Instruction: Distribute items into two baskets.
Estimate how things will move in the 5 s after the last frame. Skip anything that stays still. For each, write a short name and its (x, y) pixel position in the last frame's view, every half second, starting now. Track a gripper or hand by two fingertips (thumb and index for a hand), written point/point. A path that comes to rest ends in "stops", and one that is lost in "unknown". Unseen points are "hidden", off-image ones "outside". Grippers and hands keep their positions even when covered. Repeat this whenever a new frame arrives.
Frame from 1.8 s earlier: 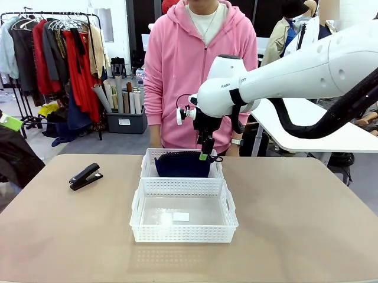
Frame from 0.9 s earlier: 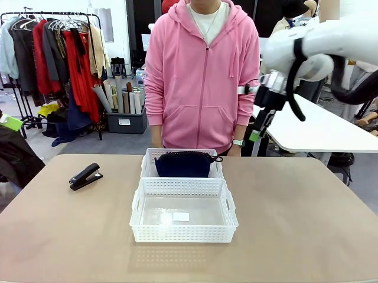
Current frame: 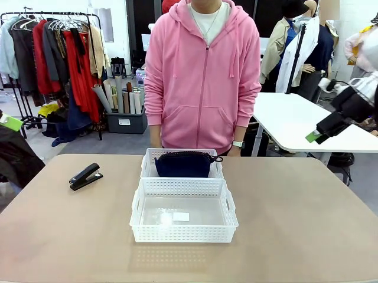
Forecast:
hand on the left: (163, 162)/(158, 169) (163, 162)/(158, 169) (172, 149)/(166, 156) (153, 142)/(139, 150) (134, 135)/(113, 144) (126, 133)/(101, 143) (124, 134)/(100, 144) (125, 135)/(101, 144) (128, 135)/(105, 143) (131, 136)/(108, 143) (133, 137)/(109, 144)
hand on the right: (226, 165)/(230, 172) (227, 165)/(231, 172) (226, 165)/(229, 172) (221, 163)/(225, 170) (217, 161)/(221, 168) (214, 160)/(218, 167) (214, 159)/(218, 167) (215, 160)/(219, 168) (221, 162)/(225, 170) stops
robot's left gripper: (19, 126)/(9, 122) (19, 126)/(9, 122) (19, 126)/(9, 122) (19, 126)/(9, 122) (19, 126)/(9, 122) (19, 126)/(9, 122) (21, 126)/(10, 121) (34, 123)/(24, 118) (51, 124)/(41, 117) (64, 132)/(56, 125) (76, 141)/(68, 134)
robot's right gripper: (316, 143)/(307, 141) (334, 144)/(326, 140) (338, 144)/(331, 140) stops

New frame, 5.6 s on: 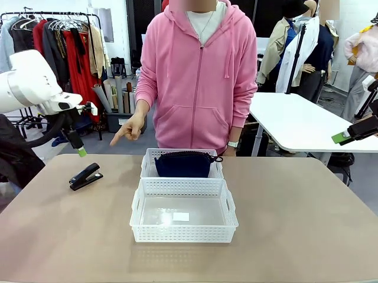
black stapler: (86, 177) (86, 177) (86, 177) (86, 177) (86, 177) (85, 176) (85, 175) (84, 174) (83, 159) (81, 144) (76, 133)
hand on the left: (135, 138)/(111, 146) (133, 139)/(110, 146) (133, 139)/(110, 147) (138, 140)/(121, 147) (143, 140)/(131, 146) (147, 143)/(139, 150) (150, 151)/(143, 158) (154, 159)/(148, 166) stops
robot's left gripper: (83, 155)/(77, 147) (86, 165)/(80, 156) (88, 173)/(83, 165) (90, 179)/(85, 171) (91, 182)/(86, 174) (91, 181)/(88, 176) (90, 181)/(89, 177) (90, 178)/(88, 175) (87, 159)/(84, 155) (88, 152)/(87, 148) (82, 140)/(82, 135)

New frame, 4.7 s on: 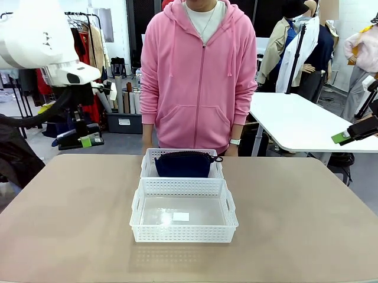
black stapler: (80, 138) (74, 133) (74, 133) (74, 134) (74, 134) (74, 134) (76, 140) (78, 149) (80, 157) (92, 162) (106, 165)
hand on the left: (154, 160)/(149, 167) (155, 160)/(149, 167) (159, 156)/(153, 163) (185, 127)/(187, 133) (196, 136)/(187, 150) (194, 142)/(183, 159) (192, 143)/(181, 160) (191, 144)/(181, 160) (190, 144)/(180, 160) (193, 146)/(182, 162) (196, 146)/(184, 162)
hand on the right: (224, 163)/(227, 170) (224, 163)/(227, 170) (224, 163)/(227, 170) (223, 163)/(227, 170) (226, 162)/(229, 170) (220, 161)/(224, 168) (218, 161)/(222, 168) (216, 161)/(220, 169) (215, 162)/(219, 169) (220, 163)/(224, 171) (226, 165)/(230, 172)
robot's left gripper: (87, 145)/(87, 140) (79, 140)/(79, 135) (82, 141)/(81, 136) (82, 141)/(81, 136) (82, 141)/(81, 136) (82, 141)/(81, 136) (82, 141)/(81, 136) (84, 145)/(83, 139) (88, 163)/(88, 156) (97, 178)/(98, 170) (110, 172)/(111, 165)

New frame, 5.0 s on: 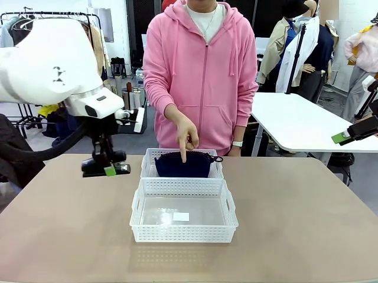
black stapler: (106, 165) (129, 172) (148, 180) (164, 188) (172, 196) (172, 203) (175, 208) (177, 214) (177, 216) stops
hand on the left: (196, 146)/(184, 162) (196, 146)/(185, 162) (197, 146)/(185, 162) (197, 146)/(185, 162) (196, 146)/(185, 161) (189, 132)/(191, 139) (163, 152)/(160, 158) (157, 159)/(152, 166) stops
robot's left gripper: (110, 172)/(111, 165) (137, 177)/(139, 170) (157, 188)/(159, 181) (174, 195)/(175, 187) (178, 202)/(179, 194) (177, 209)/(177, 202) (181, 215)/(181, 207) (183, 218)/(183, 210) (183, 217)/(184, 205) (179, 212)/(179, 194) (174, 205)/(177, 187)

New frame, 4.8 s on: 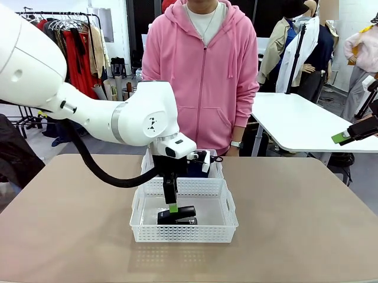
hand on the left: (158, 160)/(153, 167) (159, 161)/(154, 168) (159, 161)/(155, 168) (160, 161)/(155, 168) (161, 162)/(156, 169) (162, 162)/(157, 169) (162, 163)/(158, 170) (163, 163)/(158, 170) (164, 163)/(159, 170) (168, 162)/(163, 169) (169, 162)/(164, 169)
robot's left gripper: (174, 208)/(176, 191) (175, 206)/(177, 188) (175, 207)/(177, 190) (175, 207)/(177, 189) (176, 204)/(178, 186) (169, 161)/(166, 145) (125, 142)/(119, 127) (79, 143)/(69, 125) (65, 130)/(53, 112) (65, 130)/(53, 111) (28, 116)/(15, 105)

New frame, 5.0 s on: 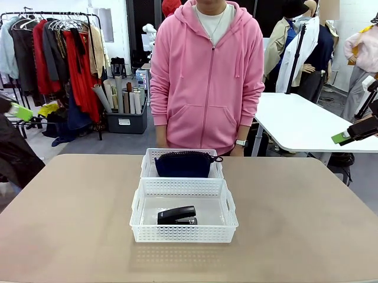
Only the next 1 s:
robot's left gripper: (28, 116)/(15, 105) outside outside

